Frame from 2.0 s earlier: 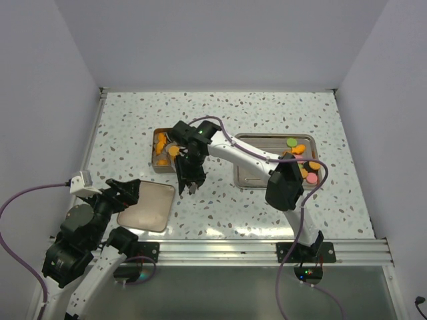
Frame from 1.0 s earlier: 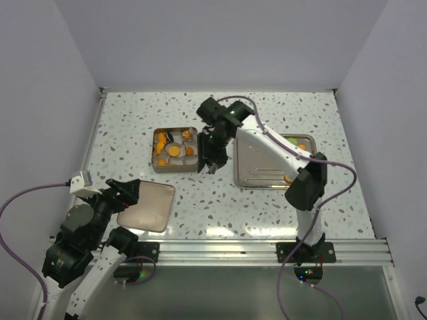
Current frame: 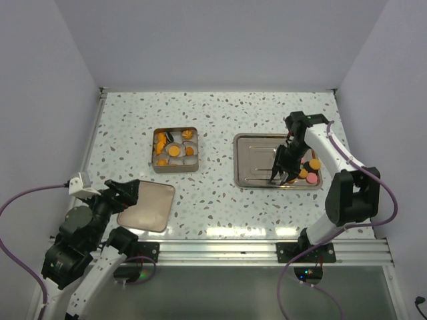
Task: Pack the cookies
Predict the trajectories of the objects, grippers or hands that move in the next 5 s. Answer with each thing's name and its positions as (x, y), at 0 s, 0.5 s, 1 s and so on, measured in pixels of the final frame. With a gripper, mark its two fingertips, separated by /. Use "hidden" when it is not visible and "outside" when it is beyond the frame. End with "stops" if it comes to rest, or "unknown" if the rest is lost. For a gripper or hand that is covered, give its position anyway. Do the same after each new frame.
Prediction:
metal tongs: (282, 163) (287, 164) (288, 165) (287, 164) (273, 144) (223, 151) (203, 162) (203, 170) (203, 173) (216, 154) (220, 156)
small orange cookie: hidden hidden hidden (285, 152) (267, 129) (210, 138) (189, 150) (189, 155) (189, 152) stops
robot's right gripper: (272, 180)/(280, 184) (275, 183)/(283, 186) (277, 183)/(285, 188) (277, 183)/(283, 186) (272, 163)/(277, 166) (216, 168)/(222, 170) (199, 182)/(205, 183) (203, 191)/(209, 192) (202, 192)/(211, 192) (209, 177)/(219, 179) (215, 173)/(223, 175)

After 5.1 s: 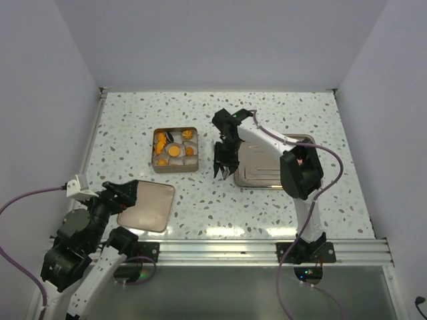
square tan tin lid: (146, 205) (146, 205) (146, 205) (146, 205) (146, 205) (146, 207) (147, 210) (163, 166) (162, 131) (150, 109) (148, 109)
metal tongs: (221, 158) (220, 171) stops
robot's left gripper: (115, 187)/(135, 180) (115, 187)/(135, 180) (118, 183)/(140, 176) (147, 186)/(170, 183) (153, 215)/(174, 211) (161, 217)/(178, 215) (171, 215)/(171, 215) (180, 170)/(180, 170) (167, 144)/(167, 144) (155, 125)/(155, 125) (164, 128)/(164, 128)
robot's right gripper: (216, 177)/(224, 178) (219, 191)/(233, 193) (218, 191)/(233, 193) (229, 176)/(254, 178) (237, 189)/(261, 191) (242, 196)/(266, 198) (247, 200)/(269, 203) (235, 170)/(254, 176) (204, 112)/(209, 126) (208, 84)/(197, 100) (182, 102)/(174, 118)

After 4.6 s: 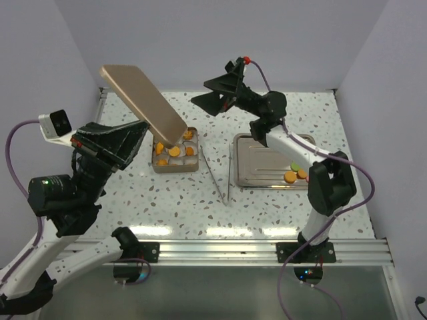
square tan tin lid: (144, 105) (149, 111) (155, 118) (152, 126) (173, 131) (192, 135) (193, 137) (190, 139) (189, 140) (187, 139) (181, 140)
robot's left gripper: (148, 119)/(148, 119) (167, 134)/(167, 134) (145, 144)/(145, 144) (150, 137)/(145, 133) (145, 151)/(163, 136) (135, 141)/(158, 129) (135, 150)/(155, 140) (144, 146)/(160, 137) (151, 148)/(165, 140) stops
robot's right gripper: (204, 85)/(191, 100) (178, 106)/(170, 122) (178, 113)/(176, 116) (176, 111)/(175, 113) (195, 107)/(195, 109) (208, 130)/(209, 131) (206, 129)/(207, 130) (202, 131)/(204, 132) (201, 135)/(202, 137) (203, 143)/(208, 149) (196, 140)/(201, 144)

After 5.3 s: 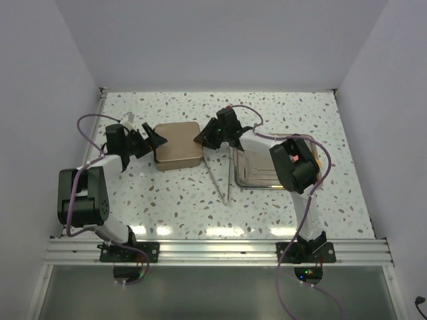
robot's left gripper: (152, 148)/(166, 140) (153, 149)/(166, 141) (153, 149)/(167, 141) (156, 147)/(169, 140) (160, 147)/(173, 140) (160, 145)/(172, 140) (162, 142)/(164, 142) (160, 144)/(162, 143) (147, 143)/(162, 136) (140, 134)/(157, 128) (129, 146)/(147, 137)
robot's right gripper: (195, 141)/(200, 145) (190, 142)/(200, 149) (188, 146)/(204, 154) (189, 145)/(208, 151) (189, 142)/(207, 148) (189, 143)/(208, 149) (191, 147)/(209, 152) (192, 147)/(211, 152) (197, 134)/(218, 140) (202, 113)/(225, 120) (231, 126)/(254, 127)

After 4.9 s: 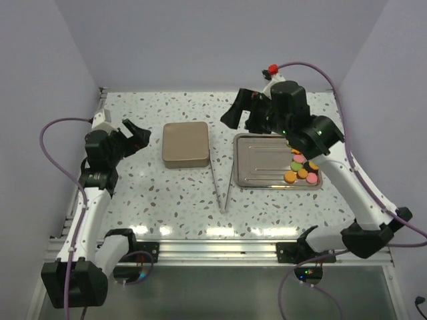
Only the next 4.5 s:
robot's left gripper: (130, 140)/(148, 132) (112, 152)/(136, 144) (119, 161)/(143, 157) (122, 170)/(144, 166) (125, 151)/(148, 151) stops
robot's right gripper: (223, 118)/(246, 121) (262, 158)/(285, 155) (260, 172)/(283, 166) (257, 176)/(278, 170) (251, 176)/(272, 168) (257, 167)/(280, 163) (276, 160)/(300, 161) (281, 154)/(304, 156) (278, 151)/(300, 152) (275, 151)/(296, 150)

